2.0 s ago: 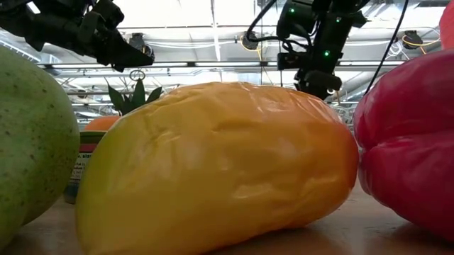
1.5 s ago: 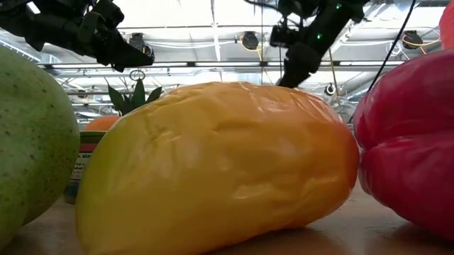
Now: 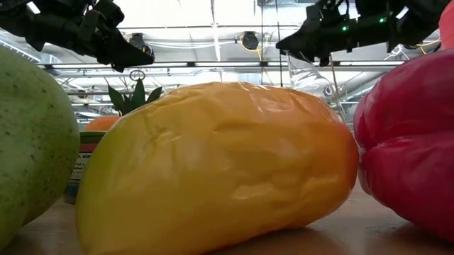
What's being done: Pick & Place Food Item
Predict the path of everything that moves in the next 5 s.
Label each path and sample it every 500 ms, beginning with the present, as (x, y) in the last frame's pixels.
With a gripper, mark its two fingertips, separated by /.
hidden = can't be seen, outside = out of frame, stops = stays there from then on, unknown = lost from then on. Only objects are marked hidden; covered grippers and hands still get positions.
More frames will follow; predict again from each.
clear plastic bottle: (312, 95) (304, 94) (294, 97) (296, 97) (302, 97) (305, 96) stops
robot's right gripper: (276, 52)/(279, 56) (269, 47)/(273, 51) (265, 48)/(269, 52) (265, 52)/(269, 56) (280, 56)/(284, 61) (280, 55)/(287, 63) (286, 43)/(294, 53) (303, 23)/(314, 28) outside outside (436, 15)/(399, 29)

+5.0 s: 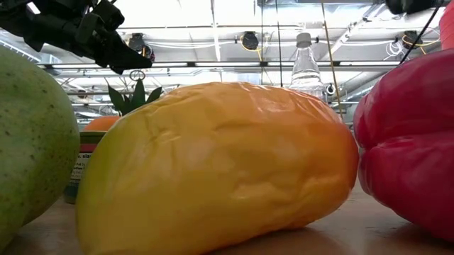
clear plastic bottle: (307, 96) (307, 96) (307, 96) (307, 96) (308, 99) (318, 112) (331, 125) (332, 130) (332, 133) stops
robot's right gripper: (436, 15)/(399, 29) (424, 84)/(399, 82) (422, 107)/(397, 101) (414, 128)/(394, 122) (402, 138)/(390, 134) (397, 142)/(388, 138) (389, 157)/(383, 155) (373, 160)/(371, 159) (359, 156)/(358, 156) (354, 156)/(354, 155) (350, 155)/(350, 155)

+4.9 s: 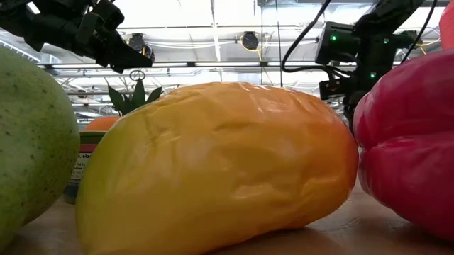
robot's left gripper: (153, 62)/(152, 61) (153, 62)/(152, 61) (153, 63)/(152, 62) (153, 63)/(152, 62) (153, 63)/(152, 62) (153, 63)/(152, 62) (152, 65)/(151, 64) (163, 93)/(162, 93) (189, 93)/(187, 96) (202, 116)/(193, 122) (202, 124)/(201, 125)
robot's right gripper: (351, 155)/(351, 155) (338, 149)/(338, 151) (333, 144)/(332, 147) (331, 136)/(329, 141) (328, 134)/(326, 139) (321, 124)/(318, 131) (306, 72)/(302, 81) (340, 23)/(337, 28) (337, 19)/(334, 22) (337, 24)/(334, 28) (337, 24)/(334, 28)

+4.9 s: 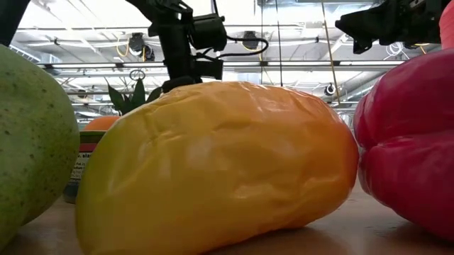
robot's left gripper: (199, 125)/(197, 126) (211, 120)/(211, 120) (227, 121)/(227, 121) (240, 125)/(241, 125) (245, 121)/(246, 121) (241, 80)/(242, 78) (154, 60)/(153, 54) (98, 89)/(95, 90) (91, 108)/(86, 104) (69, 124)/(61, 122) (67, 144)/(61, 148)

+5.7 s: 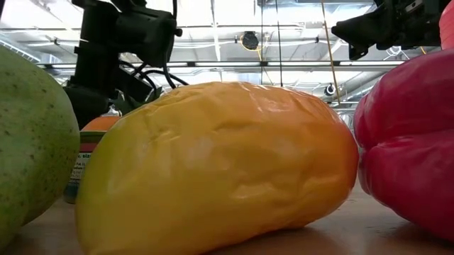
robot's left gripper: (82, 136)/(78, 141) (84, 133)/(78, 137) (130, 65)/(127, 65) (151, 0)/outside (124, 16)/(114, 6) (131, 34)/(125, 24) (131, 35)/(126, 26) (131, 36)/(126, 26) (131, 36)/(126, 27) (131, 42)/(126, 32) (133, 44)/(128, 34)
robot's right gripper: (334, 29)/(331, 33) (334, 29)/(331, 33) (332, 31)/(329, 34) (328, 19)/(325, 23) (330, 12)/(325, 16) (327, 20)/(322, 23) (322, 27)/(318, 30) (309, 36)/(306, 39) (249, 60)/(249, 60) (212, 122)/(209, 119) (207, 123)/(201, 117)

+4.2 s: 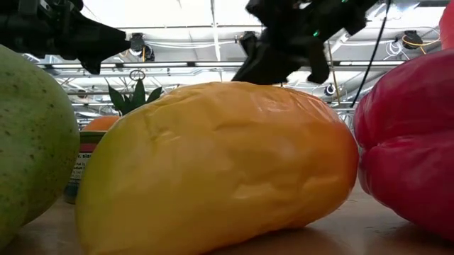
robot's left gripper: (131, 42)/(126, 33) (132, 44)/(128, 34) (132, 44)/(128, 35) (133, 45)/(129, 36) (133, 45)/(129, 36) (133, 46)/(129, 37) (133, 46)/(129, 37) (133, 48)/(129, 40) stops
robot's right gripper: (226, 95)/(226, 94) (213, 132)/(207, 127) (209, 124)/(202, 119) (199, 154)/(192, 147) (196, 150)/(190, 143) (231, 68)/(224, 67) outside outside (275, 15)/(274, 21) (361, 70)/(359, 73) (383, 107)/(376, 105)

